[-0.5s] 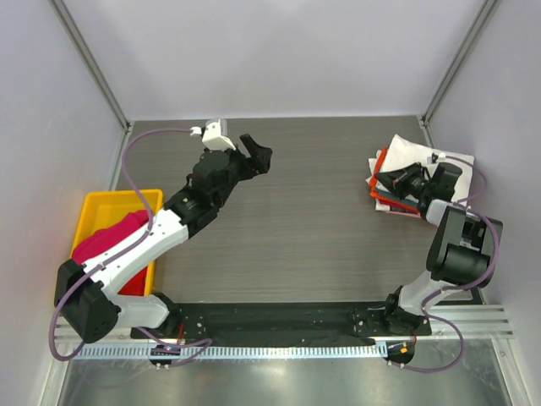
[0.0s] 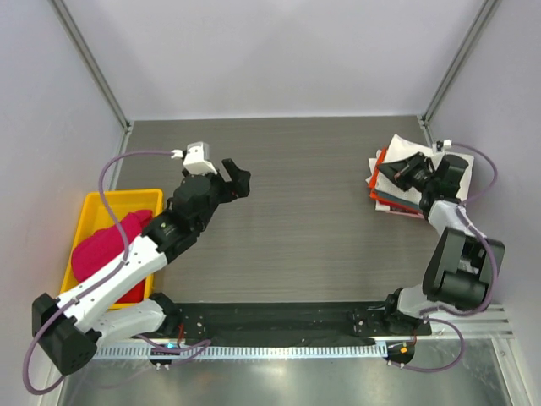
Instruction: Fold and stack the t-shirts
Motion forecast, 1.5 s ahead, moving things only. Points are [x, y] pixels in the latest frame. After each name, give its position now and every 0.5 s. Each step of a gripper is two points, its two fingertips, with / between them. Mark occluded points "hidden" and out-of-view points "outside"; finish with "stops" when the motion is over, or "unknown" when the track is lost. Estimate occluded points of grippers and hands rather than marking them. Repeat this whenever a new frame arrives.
robot's left gripper: [223, 177]/[248, 172] [203, 209]/[230, 205] [194, 235]/[221, 231] [192, 236]/[219, 232]
robot's right gripper: [378, 167]/[378, 167] [338, 189]/[340, 189] [342, 214]/[368, 218] [347, 216]/[372, 221]

